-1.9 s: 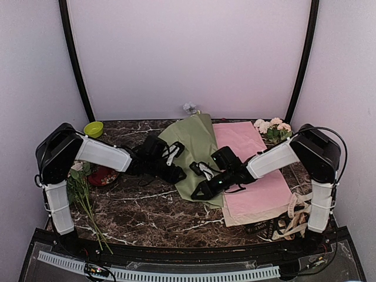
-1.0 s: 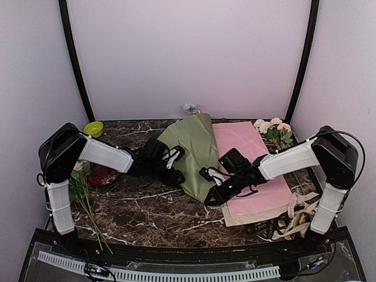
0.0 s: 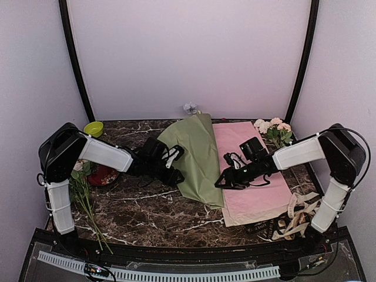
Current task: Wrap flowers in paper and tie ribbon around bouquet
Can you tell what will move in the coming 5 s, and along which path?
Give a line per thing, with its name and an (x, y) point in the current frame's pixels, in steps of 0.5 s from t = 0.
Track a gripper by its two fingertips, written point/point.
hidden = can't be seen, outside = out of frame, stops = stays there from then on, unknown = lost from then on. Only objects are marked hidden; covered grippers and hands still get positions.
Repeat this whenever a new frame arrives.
black printed ribbon: (271, 227) (271, 227) (271, 227) (271, 227) (271, 227) (271, 227) (271, 227) (271, 227) (271, 227) (267, 226) (261, 226)
robot's left gripper: (174, 174)/(182, 179) (174, 174)/(182, 179) (174, 174)/(182, 179) (172, 173)/(181, 178) (171, 171)/(179, 176) (170, 172)/(178, 178) (174, 180)/(181, 187) stops
robot's right gripper: (216, 185)/(224, 187) (203, 186)/(210, 189) (202, 187)/(207, 190) (206, 179)/(215, 180) (183, 194)/(188, 192) (184, 195)/(189, 193) (184, 195)/(189, 193) (191, 188)/(197, 184) (232, 209)/(243, 203) (242, 231)/(251, 224) (242, 228)/(243, 228)

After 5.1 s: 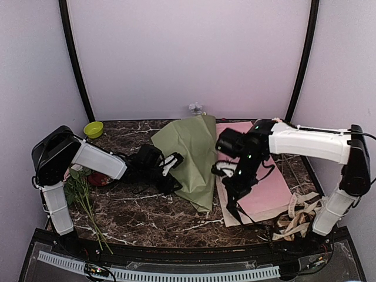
black printed ribbon: (260, 226) (281, 124) (266, 136) (232, 178) (230, 178) (228, 178) (227, 179) (221, 181) (219, 178) (219, 180) (218, 183)
robot's right gripper: (231, 202)/(231, 202) (303, 16)/(304, 16) (192, 122)/(194, 121) (201, 160)/(208, 155) (212, 164)/(221, 162) (212, 175)/(219, 175) (213, 183)/(214, 183) (206, 227)/(207, 226) (217, 163)/(225, 165) (209, 165)/(216, 168) (197, 172)/(204, 177)

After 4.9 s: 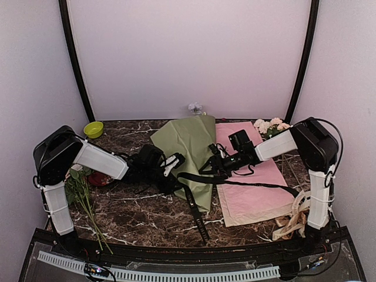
green paper-wrapped bouquet: (189, 157) (187, 156) (187, 155) (187, 156) (187, 156) (190, 150) (191, 148) (191, 152) (190, 157) (192, 157) (194, 160)
black printed ribbon: (219, 182) (218, 185) (217, 185) (216, 186) (216, 186) (223, 191) (221, 189) (204, 181) (181, 174) (199, 178) (207, 180)
robot's left gripper: (174, 179)/(181, 187) (175, 179)/(182, 187) (170, 177)/(179, 186) (168, 174)/(178, 184) (176, 183)/(177, 183) (181, 218)/(181, 218) (165, 193)/(166, 193) (138, 162)/(139, 162) (115, 118)/(116, 118) (175, 128)/(175, 128) (190, 159)/(190, 159)
robot's right gripper: (199, 172)/(207, 177) (190, 173)/(196, 178) (193, 174)/(194, 174) (194, 175)/(195, 176) (194, 175)/(195, 176) (195, 168)/(196, 169) (197, 165)/(197, 166) (200, 172)/(200, 173) (198, 176)/(199, 176) (197, 176)/(198, 177) (195, 174)/(201, 178)

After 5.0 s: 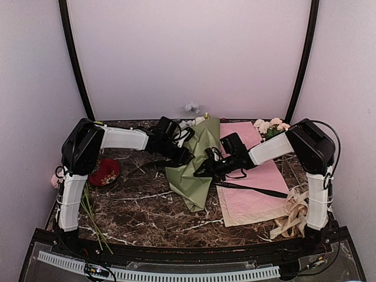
black printed ribbon: (207, 180) (207, 180) (207, 180) (207, 180) (207, 180) (209, 167) (194, 165) (193, 168) (197, 169) (197, 171) (195, 173)
robot's left gripper: (190, 159)/(190, 159) (189, 161)/(189, 161) (190, 162)/(190, 162) (190, 162)/(190, 162) (189, 162)/(190, 162) (189, 162)/(190, 162) (188, 164)/(188, 164) (175, 154)/(175, 154) (200, 130)/(200, 130) (200, 145)/(200, 145) (192, 159)/(192, 159)
robot's right gripper: (195, 175)/(200, 179) (212, 163)/(222, 166) (251, 187)/(266, 186) (254, 192)/(270, 186) (257, 193)/(260, 191) (231, 154)/(232, 154) (181, 138)/(181, 138) (183, 145)/(183, 145) (181, 152)/(181, 152) (180, 153)/(182, 154) (181, 150)/(185, 153)

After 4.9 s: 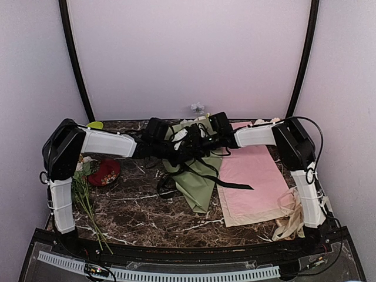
black printed ribbon: (195, 173) (194, 173) (194, 174) (194, 175) (193, 174) (192, 174) (191, 174) (190, 173) (185, 174) stops
robot's left gripper: (192, 158)/(192, 158) (191, 162)/(191, 163) (190, 163)/(190, 163) (190, 162)/(190, 163) (189, 162)/(191, 163) (186, 148)/(192, 154) (185, 148)/(190, 154) (172, 159)/(172, 159) (146, 163)/(149, 163) (155, 144)/(161, 150) (177, 173)/(178, 184)
robot's right gripper: (181, 150)/(185, 153) (185, 146)/(191, 150) (194, 152)/(198, 154) (189, 159)/(193, 162) (191, 164)/(192, 165) (192, 167)/(193, 167) (192, 166)/(192, 167) (198, 168)/(198, 169) stops

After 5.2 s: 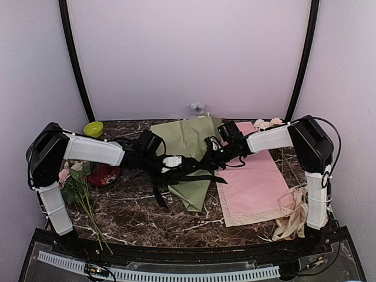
black printed ribbon: (183, 174) (183, 174) (183, 174) (182, 174) (181, 173) (179, 173) (177, 172) stops
robot's left gripper: (178, 173)/(178, 183) (179, 172)/(179, 178) (178, 170)/(179, 183) (159, 156)/(164, 169) (151, 165)/(155, 175) (150, 167)/(150, 168) (148, 145)/(148, 145) (146, 145)/(146, 146) (148, 154)/(148, 154) (149, 156)/(149, 157) (149, 157)/(150, 157)
robot's right gripper: (198, 167)/(198, 167) (197, 169)/(198, 169) (198, 169)/(198, 169) (198, 169)/(198, 169) (199, 162)/(199, 162) (201, 162)/(201, 162) (205, 173)/(205, 173) (204, 175)/(208, 176) (198, 161)/(203, 161) (172, 164)/(178, 160) (177, 174)/(181, 167)

